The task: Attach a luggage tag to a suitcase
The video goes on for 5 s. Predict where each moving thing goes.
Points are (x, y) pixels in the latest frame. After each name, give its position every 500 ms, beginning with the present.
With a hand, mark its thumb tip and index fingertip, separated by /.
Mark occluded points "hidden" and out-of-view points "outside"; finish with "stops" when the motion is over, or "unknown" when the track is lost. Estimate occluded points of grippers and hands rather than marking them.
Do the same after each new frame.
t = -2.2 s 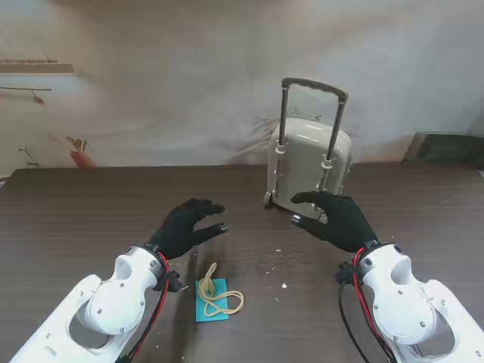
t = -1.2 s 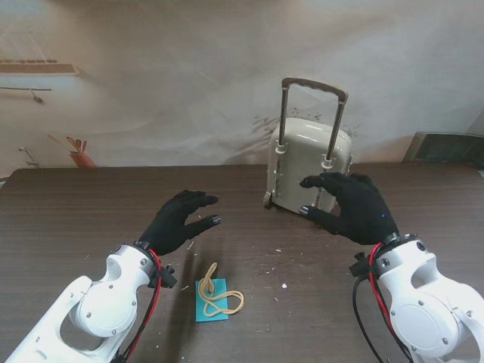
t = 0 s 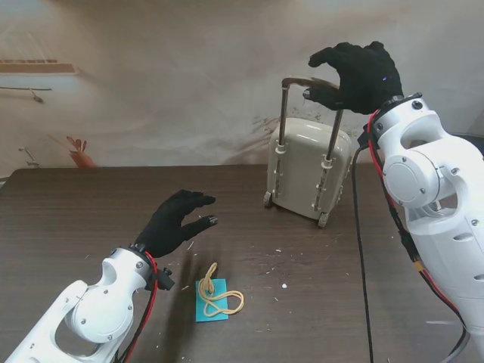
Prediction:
small beige suitcase: (308, 160) (308, 160) (308, 160) (304, 160) (294, 165) (276, 169) (260, 164) (261, 166) (264, 171) (267, 174) (268, 177)
right hand: (304, 94)/(310, 64) (300, 95)/(304, 70) (304, 90)/(305, 73) (301, 85)/(300, 81) (293, 83)/(286, 88) (275, 77)/(266, 81) (258, 74)/(249, 78) (252, 81)/(243, 87) (253, 94)/(242, 87) (253, 108)/(240, 87) (244, 123)/(234, 83)

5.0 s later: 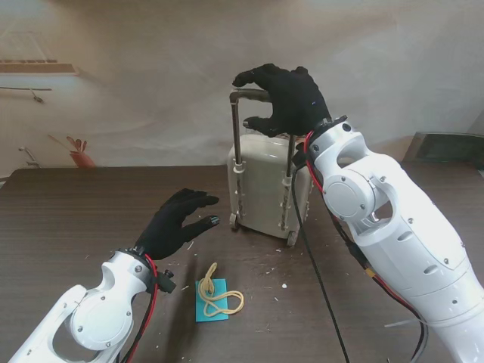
left hand: (219, 220)/(219, 200) (219, 220)/(218, 200) (216, 221)/(215, 201) (211, 228)/(206, 210) (201, 245)/(187, 232) (209, 262)/(189, 251) (218, 270)/(200, 257) (221, 275)/(209, 262) (216, 270)/(211, 258) (211, 264)/(211, 252) (215, 260)/(215, 249)
right hand: (244, 123)/(234, 83) (254, 110)/(246, 61) (285, 152)/(290, 102) (299, 198)/(312, 158) (298, 205)/(309, 169) (301, 205)/(311, 169) (304, 205)/(314, 170) (304, 206)/(312, 172) (304, 206)/(310, 174) (302, 206)/(306, 175) (298, 206)/(301, 176)

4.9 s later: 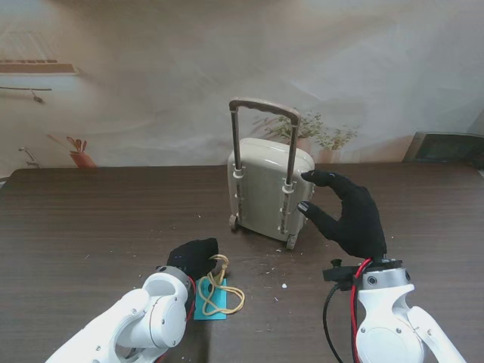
blue luggage tag with cord loop: (215, 294) (214, 293) (214, 286) (218, 276) (227, 267) (229, 251) (239, 233) (242, 233) (242, 234) (240, 227) (238, 215)
left hand: (216, 262)/(216, 250) (213, 256)/(214, 244) (219, 234)/(221, 221) (226, 209)/(225, 195) (229, 187)/(228, 172) (237, 164)/(239, 150) (240, 157)/(242, 142) (241, 155)/(243, 141) (239, 153)/(242, 140) (235, 151)/(237, 138) (225, 130)/(228, 116)
right hand: (299, 206)/(302, 175) (295, 206)/(296, 178) (278, 224)/(278, 201) (252, 259)/(254, 238) (237, 266)/(238, 244) (237, 271)/(237, 249) (239, 269)/(241, 247) (241, 264)/(245, 246) (242, 262)/(246, 247) (246, 261)/(246, 251) (250, 249)/(250, 239)

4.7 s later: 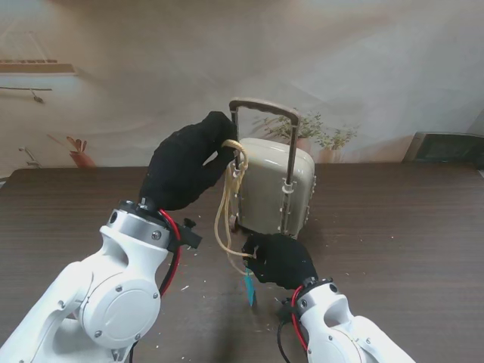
blue luggage tag with cord loop: (237, 223) (240, 209) (241, 192) (250, 173) (258, 166) (259, 174) (257, 185) (254, 197) (253, 201) (250, 198) (249, 195)
left hand: (232, 150)/(234, 136) (220, 114)/(222, 100) (216, 75)/(219, 61) (247, 32)/(250, 19) (272, 21)/(278, 9) (283, 38)/(288, 27) (283, 59)/(287, 48) (286, 68)/(284, 49) (263, 57)/(254, 35) (229, 104)/(216, 91) (216, 171)/(206, 162)
right hand: (246, 261)/(244, 252) (253, 240)/(255, 229) (258, 223)/(262, 210) (251, 220)/(256, 208) (245, 213)/(250, 202) (241, 211)/(246, 200) (238, 214)/(244, 202) (237, 216)/(242, 203) (237, 212)/(243, 200) (234, 204)/(239, 192) (232, 198)/(237, 187)

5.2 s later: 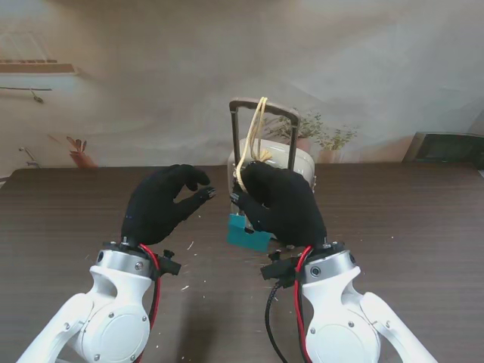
blue luggage tag with cord loop: (250, 194) (249, 194) (246, 194) (244, 195) (245, 191) (248, 187) (251, 184) (252, 187) (254, 187) (256, 188) (258, 189)
left hand: (215, 191)/(208, 182) (230, 199)/(231, 187) (245, 191)/(254, 173) (254, 182)/(266, 160) (249, 171)/(256, 149) (251, 171)/(250, 139) (261, 167)/(251, 133) (265, 162)/(257, 141) (267, 159)/(263, 146) (272, 156)/(270, 142) (277, 156)/(276, 141)
right hand: (232, 197)/(237, 185) (229, 198)/(236, 186) (223, 203)/(231, 189) (220, 208)/(228, 193) (225, 209)/(232, 194) (230, 208)/(237, 194) (234, 209)/(242, 195) (237, 211)/(244, 197) (237, 212)/(245, 199) (238, 214)/(247, 200) (239, 215)/(248, 201)

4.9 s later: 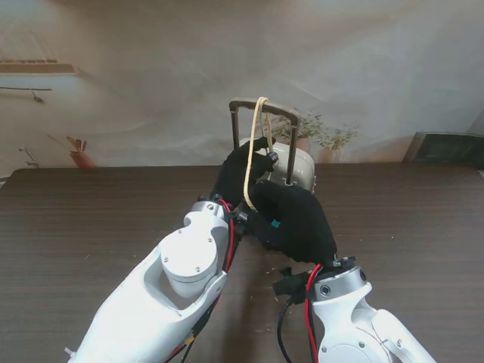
blue luggage tag with cord loop: (258, 189) (259, 190) (256, 190) (249, 188) (259, 183) (247, 182) (236, 175) (238, 174) (238, 169) (243, 169) (234, 188)
left hand: (277, 156)/(275, 140) (280, 157)/(284, 147) (275, 153)/(279, 151) (257, 148)/(263, 146) (248, 155)/(253, 154) (238, 152)/(235, 147) (232, 149)/(227, 143) (228, 151)/(223, 145) (231, 154)/(225, 147) (233, 158)/(226, 151) (221, 180)/(215, 171)
right hand: (239, 215)/(248, 201) (240, 216)/(250, 203) (242, 213)/(252, 201) (249, 202)/(257, 190) (261, 189)/(269, 177) (252, 198)/(259, 180) (262, 200)/(272, 178) (271, 187)/(293, 158) (263, 172)/(280, 145) (263, 166)/(268, 154) (262, 167)/(264, 158)

